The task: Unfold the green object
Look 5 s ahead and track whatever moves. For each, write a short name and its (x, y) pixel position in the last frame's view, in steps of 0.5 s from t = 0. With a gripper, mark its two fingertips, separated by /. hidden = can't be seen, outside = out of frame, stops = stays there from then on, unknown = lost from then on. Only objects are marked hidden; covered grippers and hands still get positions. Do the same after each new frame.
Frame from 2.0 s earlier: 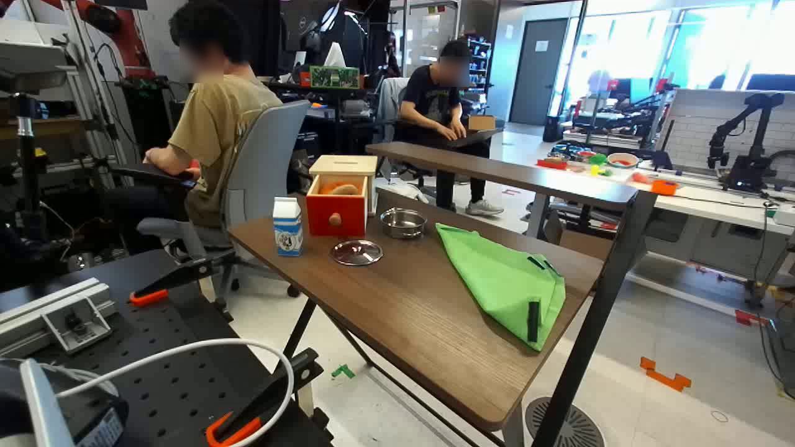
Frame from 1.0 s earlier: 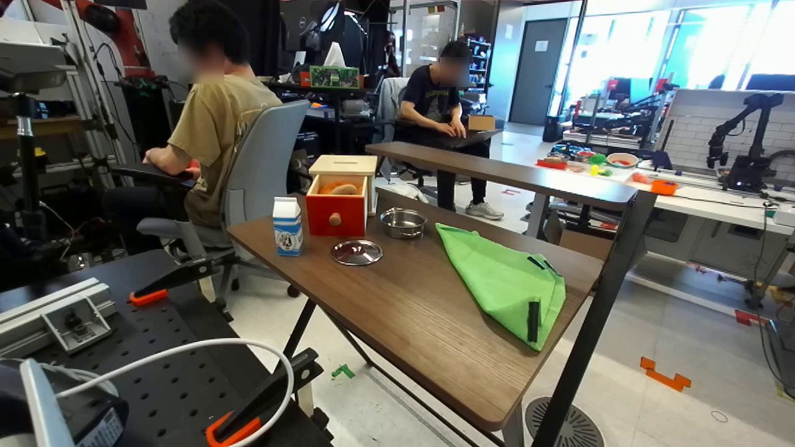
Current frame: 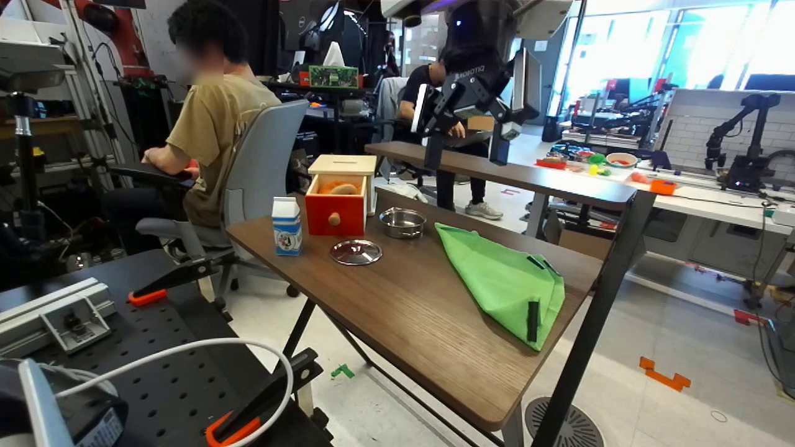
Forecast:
gripper: (497, 164)/(435, 169) (557, 168)/(494, 176) (574, 116)/(514, 120) (571, 119)/(511, 122) (576, 119)/(516, 123) (584, 141)/(523, 145) (581, 169)/(521, 173) (564, 209)/(511, 212) (566, 225)/(515, 232) (561, 236)/(515, 248) (562, 241)/(516, 255)

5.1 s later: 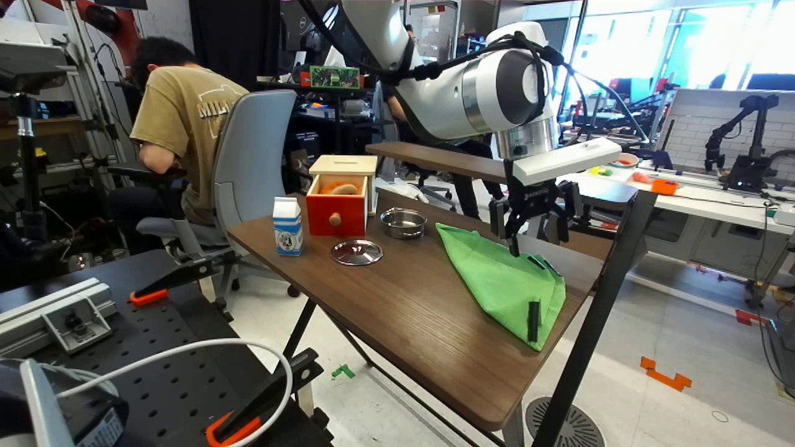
gripper: (562, 242)/(517, 256) (558, 250)/(525, 261) (550, 255)/(532, 261) (549, 255)/(533, 260) (550, 256)/(534, 262) (546, 260)/(531, 265) (540, 261)/(530, 264) (540, 263)/(526, 267) (539, 264)/(531, 267) (539, 266)/(538, 266) (540, 259)/(539, 259)

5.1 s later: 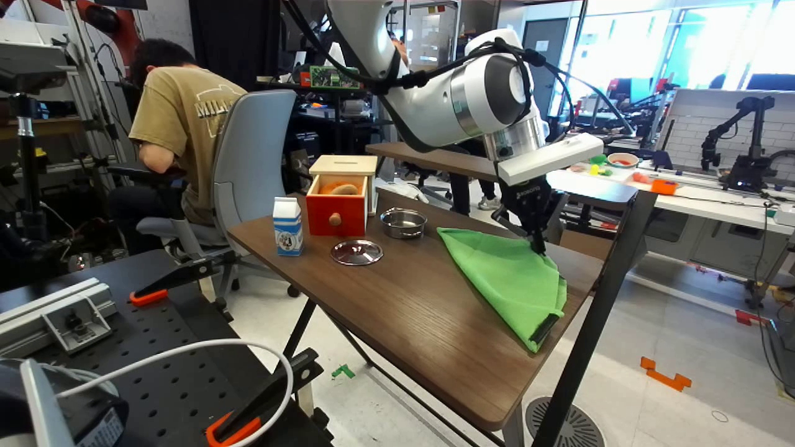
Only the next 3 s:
green cloth: (513, 276) (511, 272) (505, 268) (501, 280) (494, 286) (486, 290) (477, 294)
gripper: (540, 252)/(539, 252) (533, 235)/(532, 235) (511, 217)/(510, 217) (471, 199)/(470, 200) (444, 208)/(441, 209) (439, 206)/(413, 214) (457, 171)/(400, 188)

